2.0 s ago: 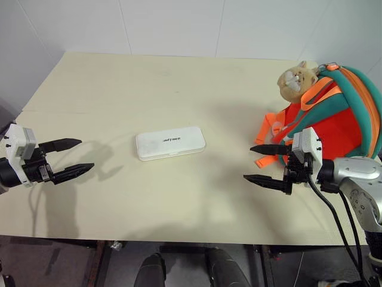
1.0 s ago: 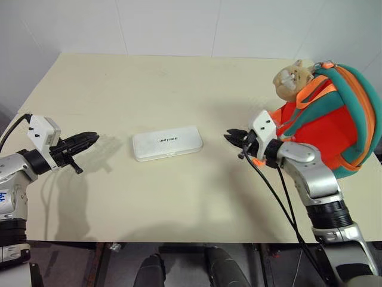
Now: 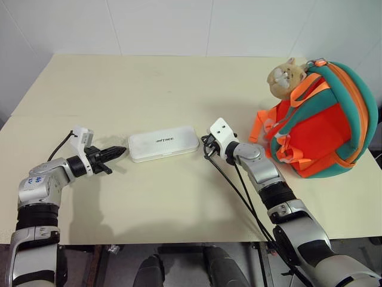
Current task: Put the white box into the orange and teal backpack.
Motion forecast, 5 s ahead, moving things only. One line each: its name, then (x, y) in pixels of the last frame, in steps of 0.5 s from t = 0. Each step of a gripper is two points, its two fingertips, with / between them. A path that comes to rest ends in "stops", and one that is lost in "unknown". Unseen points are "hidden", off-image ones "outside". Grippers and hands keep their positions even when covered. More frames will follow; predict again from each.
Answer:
white box: (164, 144) (162, 145) (165, 151) (173, 167) (181, 179) (191, 185) (192, 186) (192, 188) (190, 193) stops
orange and teal backpack: (322, 121) (320, 120) (322, 121) (323, 121) (329, 124) (331, 125) (330, 124) stops
plush hamster keychain: (286, 80) (284, 80) (286, 80) (288, 81) (296, 83) (298, 84) (296, 83) stops
left gripper: (125, 148)/(127, 149) (127, 151)/(128, 152) (129, 156)/(130, 158) (135, 172)/(136, 174) (142, 182)/(142, 184) (151, 190)/(151, 191) (152, 190)/(153, 192) (147, 183)/(150, 190) (139, 174)/(146, 188) (136, 173)/(144, 188) (138, 178)/(145, 186)
right gripper: (201, 138)/(201, 139) (196, 139)/(196, 141) (200, 148)/(200, 149) (209, 164)/(209, 165) (219, 176)/(219, 178) (229, 182)/(229, 183) (231, 184)/(231, 186) (233, 181)/(232, 189) (237, 172)/(234, 192) (240, 169)/(236, 194) (243, 171)/(237, 196)

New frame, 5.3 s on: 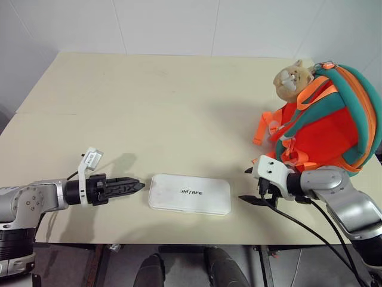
white box: (189, 194) (189, 194) (189, 193) (189, 191) (187, 179) (180, 161) (176, 149) (175, 144) (173, 143) (161, 139) (148, 132)
orange and teal backpack: (328, 123) (328, 123) (328, 123) (328, 123) (328, 123) (328, 123) (327, 123) (324, 120) (325, 119) (319, 118) (287, 120)
plush hamster keychain: (294, 83) (294, 83) (294, 83) (293, 83) (292, 83) (294, 83) (292, 82) (291, 78) (293, 74) (284, 74) (238, 87)
left gripper: (140, 181)/(145, 185) (149, 188)/(155, 188) (160, 191)/(166, 189) (164, 188)/(168, 185) (162, 176)/(165, 173) (154, 161)/(157, 158) (150, 150)/(153, 146) (148, 145)/(151, 141) (147, 144)/(149, 141) (136, 140)/(138, 136) (124, 132)/(126, 129)
right gripper: (244, 172)/(238, 197) (238, 172)/(234, 197) (234, 168)/(230, 193) (233, 167)/(230, 193) (236, 158)/(229, 183) (263, 135)/(243, 154) (295, 127)/(266, 140) (295, 124)/(273, 127) (285, 114)/(276, 111) (268, 106)/(264, 103) (230, 116)/(226, 117)

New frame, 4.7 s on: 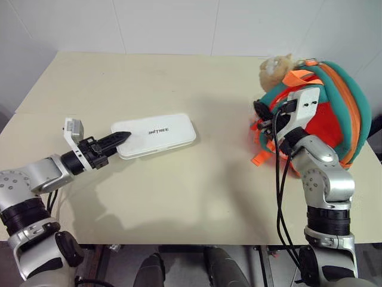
white box: (153, 136) (144, 129) (138, 121) (129, 92) (144, 118) (161, 132) hidden hidden hidden hidden hidden
orange and teal backpack: (315, 118) (269, 122) (248, 152) (247, 148) (248, 146) (248, 144) (249, 145) (247, 146) (245, 145) stops
plush hamster keychain: (277, 74) (211, 96) (203, 159) (215, 155) (214, 151) (209, 147) (203, 142) (202, 143) (199, 143) (198, 143) (183, 135)
left gripper: (129, 137)/(131, 133) (120, 129)/(122, 126) (113, 121)/(115, 117) (91, 103)/(93, 98) (103, 119)/(107, 121) (145, 124)/(149, 133) (206, 127)/(208, 136) (192, 115)/(195, 145) (168, 119)/(162, 145) (190, 123)/(202, 155) (179, 120)/(186, 136)
right gripper: (258, 103)/(254, 101) (211, 124)/(207, 127) (233, 194)/(235, 203) (242, 189)/(245, 196) (239, 183)/(241, 190) (232, 180)/(234, 187) (223, 178)/(224, 185) (221, 179)/(223, 185) (220, 177)/(221, 183) (219, 176)/(220, 182) (220, 166)/(220, 171)

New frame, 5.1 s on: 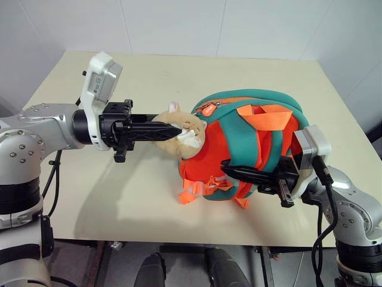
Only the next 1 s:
plush hamster keychain: (178, 133) (158, 147) (157, 167)
left gripper: (175, 119)/(182, 131) (156, 136)/(162, 145) (157, 157)/(161, 165)

